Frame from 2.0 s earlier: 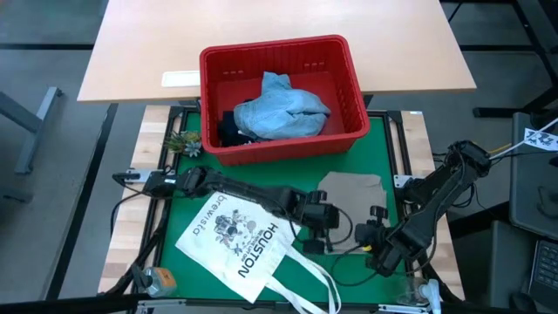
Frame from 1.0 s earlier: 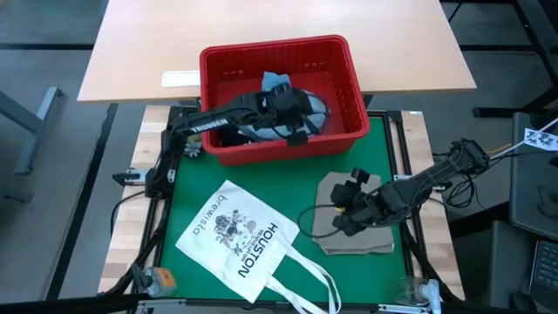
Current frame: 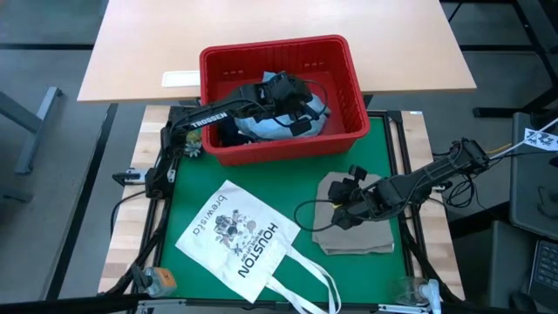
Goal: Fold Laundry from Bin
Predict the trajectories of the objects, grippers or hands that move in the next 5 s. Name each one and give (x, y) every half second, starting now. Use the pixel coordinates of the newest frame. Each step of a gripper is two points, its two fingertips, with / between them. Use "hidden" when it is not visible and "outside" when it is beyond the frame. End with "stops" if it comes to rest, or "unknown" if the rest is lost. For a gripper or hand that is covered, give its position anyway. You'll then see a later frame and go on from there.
light blue jeans: (281, 110) (281, 110) (281, 110) (281, 110) (282, 110) (284, 109) (290, 107) (297, 106) stops
robot's left gripper: (302, 98)/(305, 104) (301, 99)/(305, 105) (284, 108)/(288, 114) (281, 104)/(285, 109) (282, 108)/(286, 112) (285, 117)/(287, 119) (303, 98)/(303, 98) (319, 94)/(319, 94) stops
robot's right gripper: (331, 195)/(334, 187) (331, 195)/(334, 187) (331, 196)/(334, 188) (331, 196)/(334, 188) (331, 196)/(334, 188) (331, 196)/(334, 188) (337, 171)/(340, 163) (347, 146)/(352, 138) (353, 133)/(358, 126) (344, 129)/(348, 122) (338, 129)/(341, 123)

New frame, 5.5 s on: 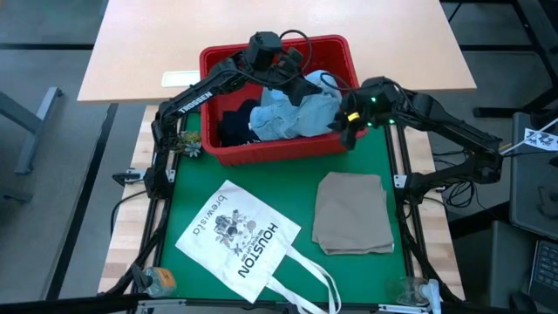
light blue jeans: (298, 106) (296, 106) (295, 105) (299, 105) (301, 104) (302, 103) (303, 103) (303, 102) (303, 100) (305, 97) (311, 101)
robot's left gripper: (321, 91)/(321, 91) (321, 90)/(321, 91) (305, 62)/(308, 68) (256, 79)/(259, 85) (261, 134)/(263, 141) (271, 138)/(274, 147) (278, 142)/(280, 151) (273, 139)/(275, 148) (274, 134)/(276, 141) (273, 124)/(273, 124) (261, 109)/(261, 109)
robot's right gripper: (328, 126)/(331, 119) (324, 121)/(324, 120) (327, 103)/(327, 102) (328, 80)/(328, 80) (333, 69)/(333, 69) (331, 71)/(332, 71) (331, 72)/(332, 71) (331, 72)/(332, 71) (331, 72)/(332, 71) (332, 71)/(333, 71) (351, 69)/(351, 69)

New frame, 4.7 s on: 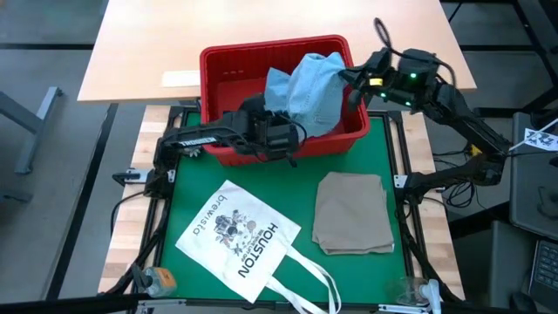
light blue jeans: (306, 96) (310, 107) (300, 130) (296, 155) (289, 167) (281, 180) (278, 183) stops
robot's left gripper: (271, 116)/(271, 116) (256, 114)/(256, 114) (239, 130)/(239, 130) (227, 167)/(227, 167) (215, 203)/(215, 203) (208, 227)/(208, 227) (194, 219)/(194, 219) (185, 209)/(185, 210) (186, 206)/(186, 208) (186, 204)/(187, 209) (194, 207)/(195, 213)
robot's right gripper: (339, 69)/(340, 68) (350, 79)/(350, 78) (350, 105)/(350, 105) (343, 151)/(343, 151) (314, 203)/(314, 202) (284, 224)/(284, 224) (266, 221)/(266, 221) (259, 211)/(259, 211) (257, 214)/(257, 207) (295, 196)/(292, 181) (323, 187)/(321, 173)

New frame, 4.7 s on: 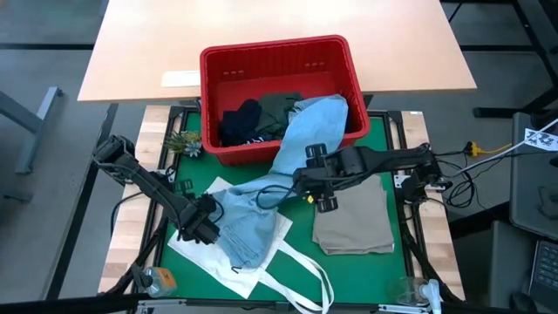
robot's left gripper: (189, 203)/(190, 209) (195, 209)/(196, 214) (195, 209)/(196, 215) (196, 209)/(197, 215) (196, 210)/(197, 215) (197, 210)/(198, 215) (197, 210)/(199, 216) (198, 211)/(199, 216) (199, 212)/(200, 217) stops
robot's right gripper: (312, 185)/(309, 171) (340, 180)/(338, 168) (350, 183)/(353, 171) (333, 188)/(339, 180) (319, 193)/(324, 186) (316, 184)/(320, 179) (298, 152)/(298, 151) (286, 103)/(286, 103) (278, 97)/(279, 97) (280, 96)/(285, 91) (314, 105)/(320, 93)

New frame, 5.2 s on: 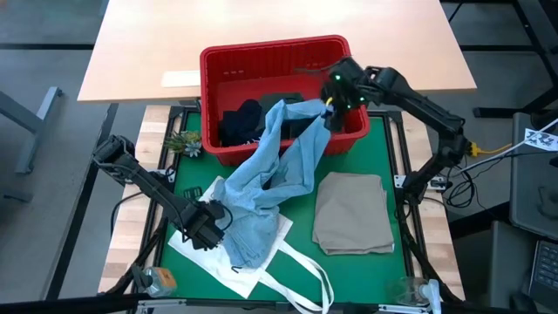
light blue jeans: (269, 181) (269, 181) (269, 181) (269, 181) (269, 181) (276, 181) (281, 180) stops
robot's left gripper: (203, 214)/(204, 219) (204, 214)/(205, 219) (205, 215)/(206, 220) (204, 215)/(206, 220) (208, 224)/(209, 229) (236, 237)/(238, 242) (241, 252)/(243, 257) (243, 266)/(244, 272) (245, 260)/(248, 270) (247, 260)/(247, 261) (233, 258)/(233, 258)
robot's right gripper: (322, 117)/(326, 104) (321, 125)/(324, 113) (322, 131)/(325, 122) (322, 130)/(323, 129) (323, 134)/(323, 133) (329, 154)/(329, 154) (339, 168)/(339, 168) (339, 170)/(339, 170) stops

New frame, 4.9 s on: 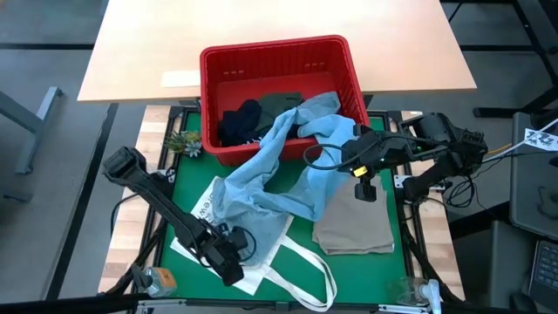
light blue jeans: (282, 180) (280, 188) (277, 200) (277, 205) stops
robot's left gripper: (239, 258)/(239, 258) (202, 262)/(202, 262) (205, 270)/(205, 270) (221, 287)/(221, 288) (220, 285)/(221, 290) (228, 277)/(228, 282) (249, 253)/(249, 258) (252, 248)/(253, 253) stops
robot's right gripper: (339, 170)/(339, 170) (344, 192)/(344, 191) (361, 229)/(361, 229) (377, 236)/(377, 236) (376, 237)/(377, 230) (353, 214)/(352, 205) (335, 216)/(331, 208) (347, 214)/(343, 207) (347, 217)/(347, 209) (345, 217)/(346, 210) (355, 196)/(355, 195)

